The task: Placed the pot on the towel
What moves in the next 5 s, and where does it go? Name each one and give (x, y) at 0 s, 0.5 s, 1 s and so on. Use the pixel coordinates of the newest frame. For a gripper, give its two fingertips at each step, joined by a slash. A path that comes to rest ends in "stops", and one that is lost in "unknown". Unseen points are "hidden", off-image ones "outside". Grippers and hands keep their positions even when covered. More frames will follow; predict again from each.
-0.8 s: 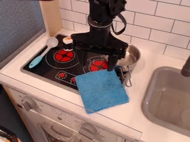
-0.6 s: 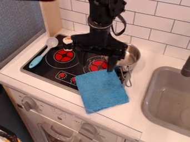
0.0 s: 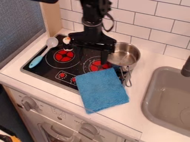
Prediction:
steel pot with wire handle: (123, 58) (123, 58) (124, 58) (125, 58) (125, 58) (124, 58) (126, 59) (128, 58) (131, 56) (125, 68) (119, 82)
black robot gripper: (78, 61)/(103, 65) (83, 61)/(103, 62) (91, 59)/(111, 60) (96, 59)/(116, 60) (98, 60)/(115, 61) (103, 61)/(110, 62) (106, 61)/(110, 61) (108, 59)/(112, 60) (110, 55)/(114, 56) (102, 66)/(107, 67) (96, 80)/(100, 81)

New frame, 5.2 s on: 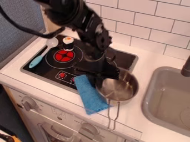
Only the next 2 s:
steel pot with wire handle: (117, 88) (114, 85) stops
black robot gripper: (94, 87)/(99, 88) (91, 86)/(96, 87) (82, 79)/(100, 82) (83, 68)/(105, 72) (84, 53)/(107, 58)

